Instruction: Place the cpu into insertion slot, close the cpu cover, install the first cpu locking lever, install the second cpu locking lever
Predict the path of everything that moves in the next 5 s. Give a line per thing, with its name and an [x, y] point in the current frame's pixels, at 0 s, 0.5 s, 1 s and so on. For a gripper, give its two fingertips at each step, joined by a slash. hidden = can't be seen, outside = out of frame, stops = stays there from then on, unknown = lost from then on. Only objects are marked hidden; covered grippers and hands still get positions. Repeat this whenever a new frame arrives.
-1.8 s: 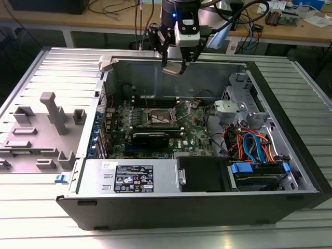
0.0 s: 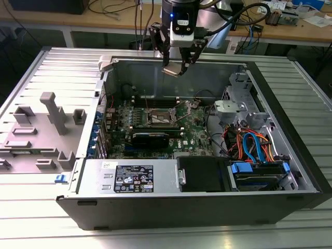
gripper: [182, 72]/[167, 66] [182, 73]/[167, 67] [182, 73]/[168, 67] [182, 74]/[168, 67] [182, 75]/[169, 68] [181, 76]/[168, 68] [181, 76]/[168, 68] [181, 76]/[168, 68] [181, 76]/[168, 68] [180, 77]/[168, 68] [179, 79]/[168, 70]

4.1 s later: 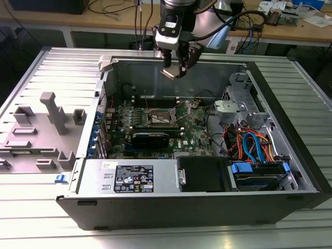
CPU chip: [173, 72] [172, 73] [172, 75] [171, 77] [171, 79] [171, 80] [170, 82] [170, 82] stops
gripper: [181, 76]/[168, 68] [180, 77]/[168, 69] [179, 80]/[168, 71] [178, 82]/[168, 73] [177, 85]/[168, 75] [177, 87]/[169, 77] [176, 89]/[169, 79] [176, 89]/[169, 79] stops

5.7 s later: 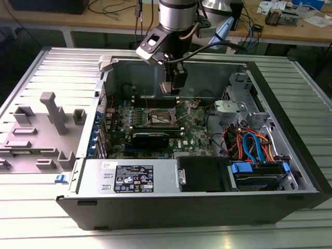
CPU chip: [169, 87] [169, 89] [168, 91] [168, 93] [168, 95] [167, 97] [166, 99] [166, 99] stops
gripper: [174, 93]/[170, 83] [173, 96]/[170, 85] [172, 98]/[170, 87] [171, 100]/[170, 89] [171, 103]/[170, 92] [170, 105]/[169, 94] [168, 106]/[168, 95] stops

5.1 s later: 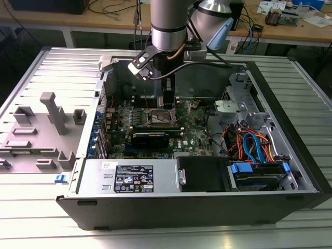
CPU chip: [165, 102] [163, 104] [163, 105] [163, 106] [163, 106] [163, 106] [162, 108] [162, 111] stops
gripper: [168, 109]/[167, 98] [166, 110]/[166, 100] [166, 113]/[165, 103] [166, 114]/[165, 103] [166, 114]/[165, 103] [166, 114]/[165, 103] [166, 116]/[165, 106] [164, 118]/[163, 108] [164, 120]/[163, 110] stops

